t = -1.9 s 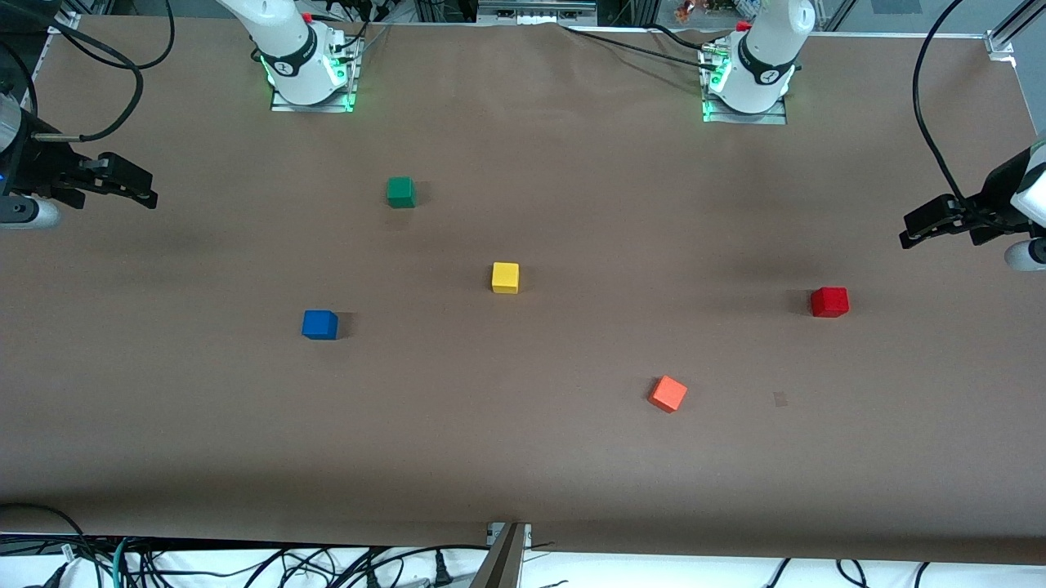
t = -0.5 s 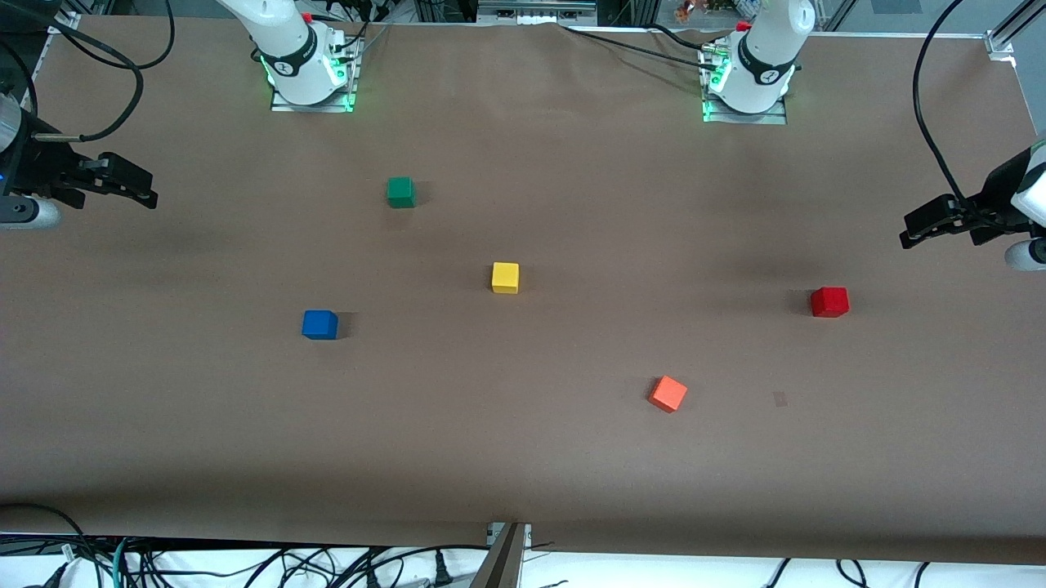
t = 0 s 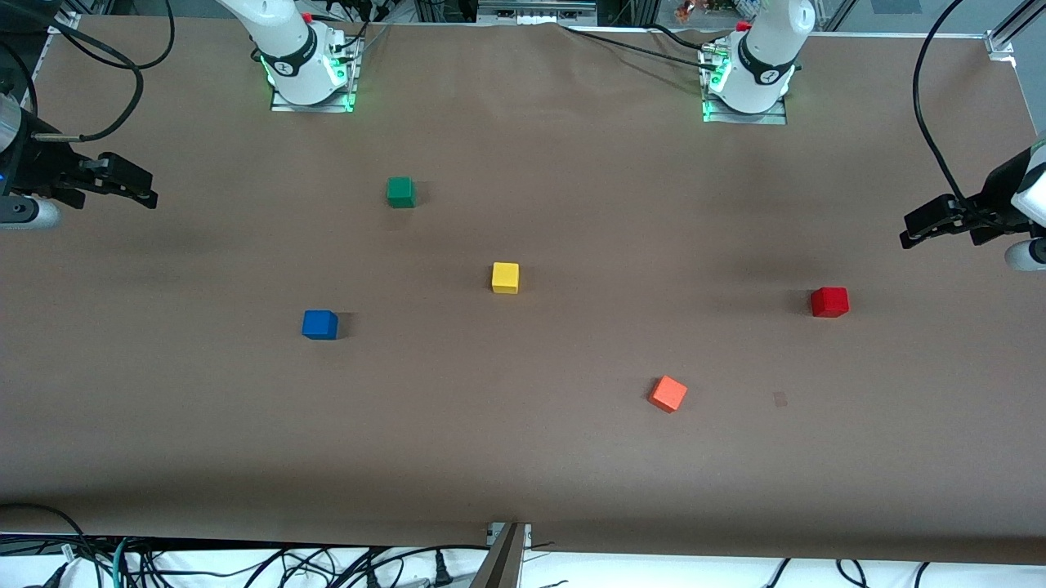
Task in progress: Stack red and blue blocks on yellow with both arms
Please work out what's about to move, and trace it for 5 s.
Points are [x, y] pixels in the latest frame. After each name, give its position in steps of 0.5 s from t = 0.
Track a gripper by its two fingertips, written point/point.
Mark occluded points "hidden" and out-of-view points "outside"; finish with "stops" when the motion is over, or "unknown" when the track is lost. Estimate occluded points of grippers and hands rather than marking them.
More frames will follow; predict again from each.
red block: [830, 302] [830, 302] [830, 302] [830, 302] [830, 302] [830, 302] [830, 302] [830, 303] [829, 309] [755, 312] hidden
robot's left gripper: [905, 242]/[970, 238] [903, 240]/[969, 237] [899, 244]/[963, 240] [888, 273]/[946, 268] [888, 320]/[939, 318] [841, 322]/[886, 322] [817, 310]/[860, 311] [815, 304]/[849, 305] [819, 309]/[844, 310] [733, 310]/[761, 313] [573, 273]/[600, 272]
robot's right gripper: [85, 203]/[152, 203] [83, 205]/[150, 205] [84, 210]/[151, 211] [82, 217]/[150, 217] [81, 217]/[150, 217] [82, 217]/[150, 217] [82, 217]/[150, 217] [84, 217]/[152, 216] [133, 233]/[196, 230] [231, 298]/[280, 295] [287, 318]/[329, 317]

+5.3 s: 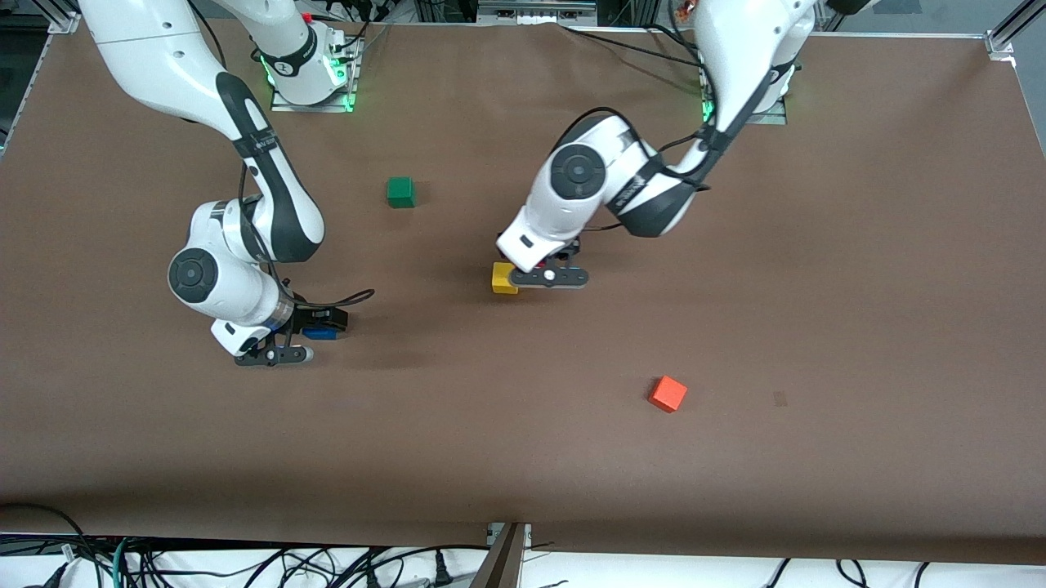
blue block: [320, 325] [321, 325] [316, 324] [303, 314] [301, 301] [310, 291] [317, 283] hidden hidden hidden hidden
robot's left gripper: [515, 259]/[542, 259] [495, 258]/[520, 259] [489, 260]/[515, 259] [493, 267]/[519, 267] [486, 267]/[512, 267] [484, 273]/[524, 272] [508, 286]/[556, 282] [667, 357]/[721, 349] [820, 359]/[878, 347] [845, 351]/[901, 341] [882, 320]/[942, 308]
robot's right gripper: [297, 329]/[340, 327] [301, 330]/[338, 328] [305, 331]/[330, 329] [282, 321]/[310, 318] [276, 298]/[306, 293] [289, 291]/[319, 288] [302, 286]/[333, 284] [347, 262]/[378, 260] [425, 245]/[455, 240] [470, 247]/[498, 242] [482, 263]/[510, 258]

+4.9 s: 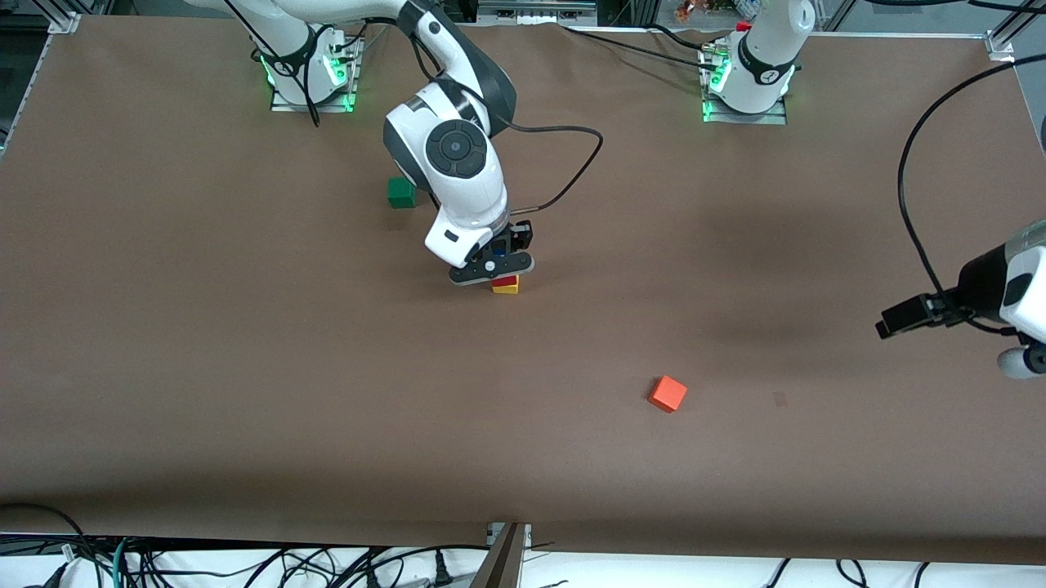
robot's left gripper: [880, 330]/[940, 319] [891, 270]/[955, 259] [889, 247]/[953, 238] [890, 244]/[954, 238] [892, 248]/[955, 241] [891, 250]/[954, 243] [891, 252]/[954, 245] [890, 252]/[953, 245] [881, 251]/[945, 245] stops
robot's right gripper: [481, 261]/[509, 255] [486, 268]/[513, 263] [488, 266]/[515, 261] [487, 266]/[514, 262] [486, 266]/[513, 262] [487, 266]/[514, 261] [488, 265]/[514, 261] [484, 265]/[517, 261] [477, 264]/[524, 258] [429, 251]/[482, 250] [365, 225]/[422, 227]

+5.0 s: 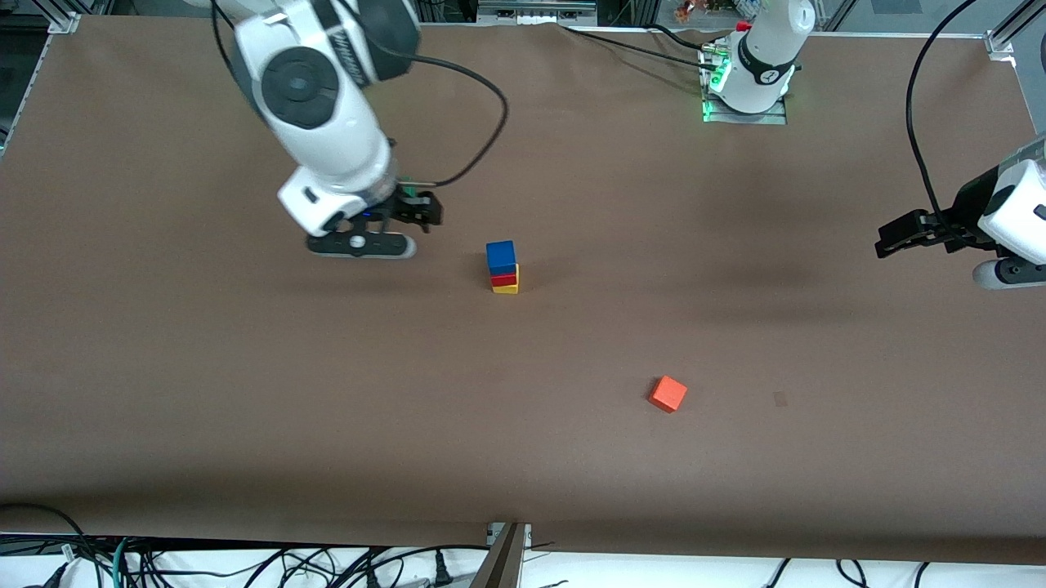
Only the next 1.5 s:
robot's right gripper: [365, 225]/[422, 227] [251, 189]/[313, 188] [205, 169]/[267, 168] [174, 182]/[236, 179]

